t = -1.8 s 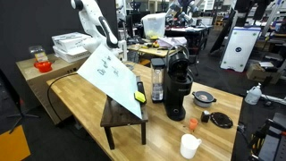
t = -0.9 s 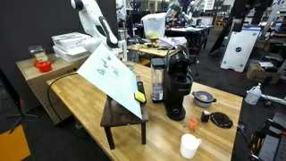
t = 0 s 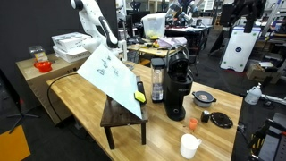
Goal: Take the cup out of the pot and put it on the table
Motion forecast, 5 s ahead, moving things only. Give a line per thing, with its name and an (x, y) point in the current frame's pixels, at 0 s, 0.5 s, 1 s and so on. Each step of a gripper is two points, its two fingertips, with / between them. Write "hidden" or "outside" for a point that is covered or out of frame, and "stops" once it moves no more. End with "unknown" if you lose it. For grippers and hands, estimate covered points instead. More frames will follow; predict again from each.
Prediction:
gripper: (246, 33)/(227, 38) (233, 44)/(214, 46) (230, 51)/(211, 55) (228, 53)/(210, 57) (228, 53)/(210, 57) (225, 60)/(207, 62) (220, 70)/(203, 71) (220, 72)/(204, 73) (219, 72)/(203, 73) (217, 77)/(202, 76) (213, 85)/(199, 86)

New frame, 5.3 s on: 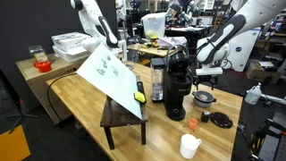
gripper: (212, 90)/(198, 90) (212, 90)/(198, 91) (210, 90)/(197, 90) (211, 92)/(198, 92) (211, 92)/(198, 92) (214, 96)/(200, 96) (214, 97)/(200, 96) (211, 97)/(198, 97) (212, 98)/(199, 98) (212, 99)/(199, 99) (208, 100)/(199, 100)

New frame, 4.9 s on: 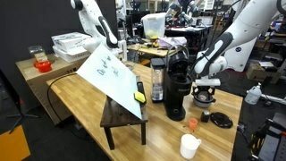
small white coffee pod cup: (202, 99) (202, 100) (202, 100) (203, 99) (203, 98) (206, 100) (212, 109) (217, 119) (212, 128) (209, 130) (209, 129)
gripper: (209, 100)/(198, 100) (206, 99)/(200, 99) (205, 99)/(202, 99) (203, 91)/(200, 90) (203, 89)/(200, 89) (206, 97)/(203, 97) (213, 106)/(210, 107) (219, 115)/(214, 117) (211, 128)/(208, 129) (210, 126)/(204, 128) (211, 118)/(199, 122)

